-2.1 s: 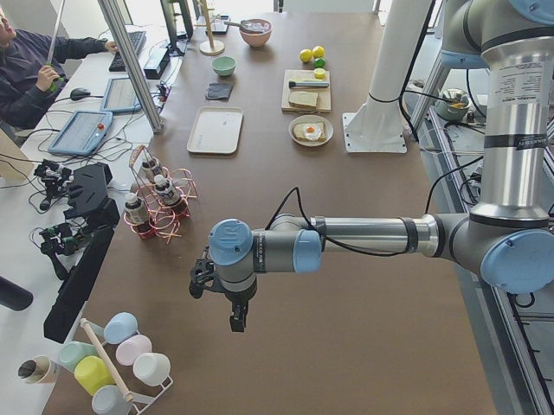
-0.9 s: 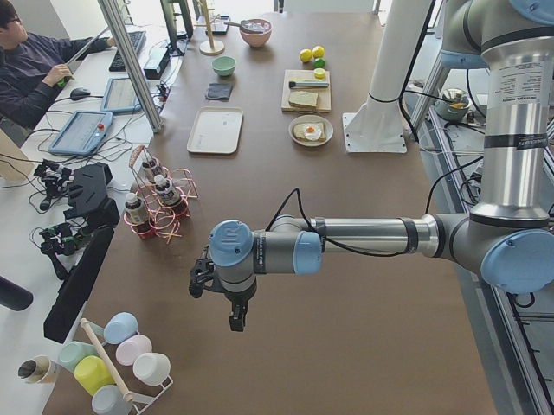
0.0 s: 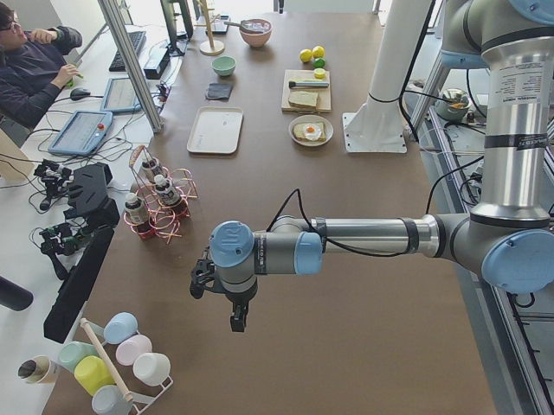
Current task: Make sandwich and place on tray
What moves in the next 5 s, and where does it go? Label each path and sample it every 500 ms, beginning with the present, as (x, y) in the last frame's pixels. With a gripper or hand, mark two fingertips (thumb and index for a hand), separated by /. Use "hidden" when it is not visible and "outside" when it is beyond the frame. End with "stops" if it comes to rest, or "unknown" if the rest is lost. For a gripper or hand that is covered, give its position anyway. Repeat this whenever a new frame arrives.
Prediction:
metal stick with green handle: (94, 41) (98, 44) (103, 47) (106, 49) stops
hand on the right: (33, 38)/(30, 35) (29, 36)/(27, 30) (26, 34)/(24, 25) (24, 33)/(22, 22) stops
robot's left gripper: (242, 325)/(248, 292) (234, 319)/(241, 286) (222, 310)/(231, 278) (208, 292)/(218, 261) (203, 252)/(215, 226) (211, 226)/(220, 201) (222, 206)/(228, 182) (228, 197)/(233, 173) stops
robot's right gripper: (281, 16)/(280, 9) (281, 17)/(281, 9) (278, 15)/(277, 8) (271, 12)/(267, 5) (266, 25)/(261, 20) (270, 54)/(268, 48) (289, 78)/(290, 73) (301, 90)/(302, 83) (306, 93)/(307, 87) (310, 95)/(311, 90) (313, 97)/(314, 92)

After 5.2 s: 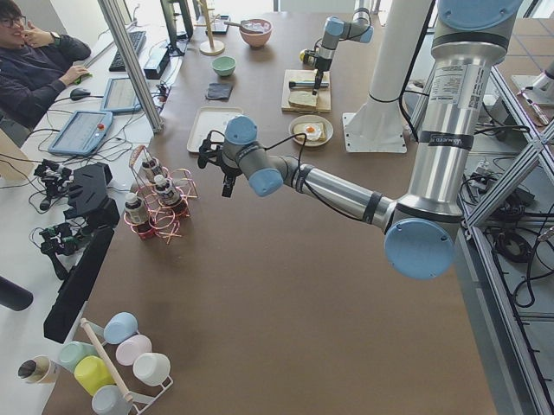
bread slice: (303, 99) (303, 99) (303, 99) (303, 99) (300, 94) (297, 92) (300, 103) (303, 114) (306, 122) (309, 124) (311, 125)
hand on the right: (23, 33)/(22, 21) (23, 33)/(22, 21) (23, 33)/(22, 21) (23, 33)/(22, 21) (23, 33)/(23, 21) (26, 31)/(25, 19) (35, 20)/(34, 12) (44, 10)/(42, 5) (49, 6)/(46, 3) (38, 19)/(35, 15) (32, 27)/(28, 22)
robot's right gripper: (313, 97)/(314, 93) (313, 98)/(314, 95) (315, 98)/(315, 96) (315, 99)/(315, 97) (311, 92)/(311, 91) (306, 84)/(306, 84) (309, 103)/(309, 102) (313, 113)/(312, 113) (315, 115)/(315, 115) (319, 117)/(319, 116) (320, 117)/(319, 117)

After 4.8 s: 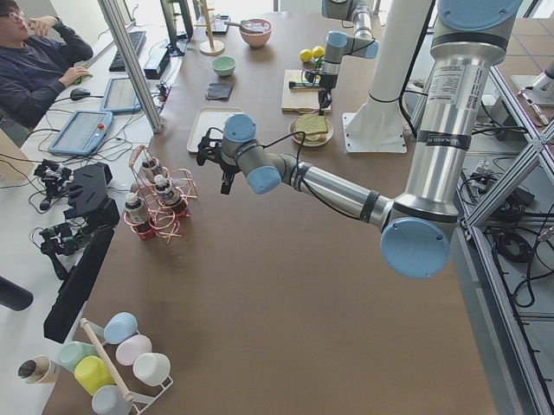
robot's left gripper: (225, 191)/(230, 169) (224, 191)/(230, 169) (224, 191)/(230, 168) (231, 184)/(235, 162) (249, 168)/(251, 147) (274, 160)/(274, 140) (297, 156)/(297, 137) (309, 150)/(308, 136) (310, 151)/(310, 141) (309, 150)/(309, 143) (309, 147)/(309, 147)
robot's right gripper: (320, 117)/(320, 117) (320, 118)/(318, 115) (314, 112)/(309, 105) (284, 90)/(281, 82) (261, 53)/(257, 44) (256, 20)/(252, 11) (268, 3)/outside stops

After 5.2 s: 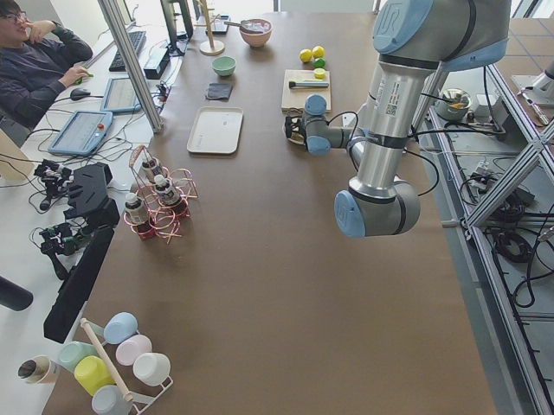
bread slice: (306, 124) hidden hidden hidden hidden hidden (212, 121) stops
white plate with egg toast: (306, 129) (273, 122) (240, 116) (214, 116) (210, 119) (212, 123) stops
hand on the right: (29, 29)/(24, 24) (33, 21)/(29, 15) (36, 13)/(34, 7) (46, 4)/(42, 1) (46, 7)/(41, 6) (40, 15)/(34, 13) (36, 23)/(29, 21) (38, 24)/(32, 25) (31, 23)/(26, 19) (23, 22)/(18, 11) (23, 20)/(20, 7)
robot's left gripper: (306, 146)/(306, 146) (287, 137)/(287, 137) (249, 132)/(249, 132) (217, 134)/(217, 134) (211, 138)/(211, 138) (211, 141)/(212, 137) (212, 148)/(215, 131) (222, 156)/(226, 137) (228, 179)/(233, 157) (229, 231)/(238, 207) (223, 277)/(236, 250)

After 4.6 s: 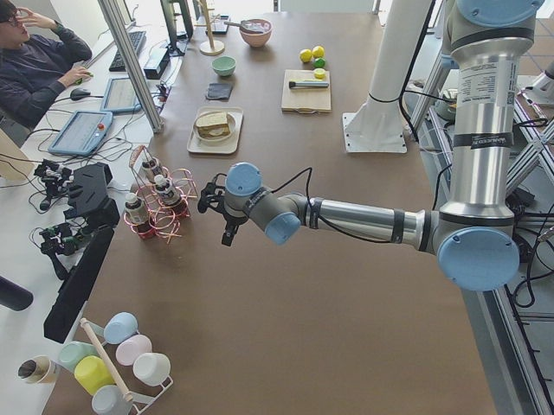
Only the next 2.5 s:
metal stick with green handle: (106, 50) (106, 50) (106, 50) (106, 50) (97, 46) (77, 36)
hand on the left: (84, 67)/(92, 74) (84, 67)/(92, 74) (84, 67)/(92, 74) (85, 67)/(92, 74) (80, 66)/(88, 73) (70, 63)/(78, 70)
hand on the right: (21, 22)/(16, 10) (23, 19)/(21, 6) (39, 23)/(39, 13) (67, 31)/(73, 29) (89, 38)/(97, 38) (102, 42)/(110, 39)
robot's left gripper: (228, 243)/(238, 219) (221, 284)/(235, 256) (225, 304)/(239, 273) (232, 314)/(245, 282) (236, 318)/(247, 286) (237, 319)/(249, 286)

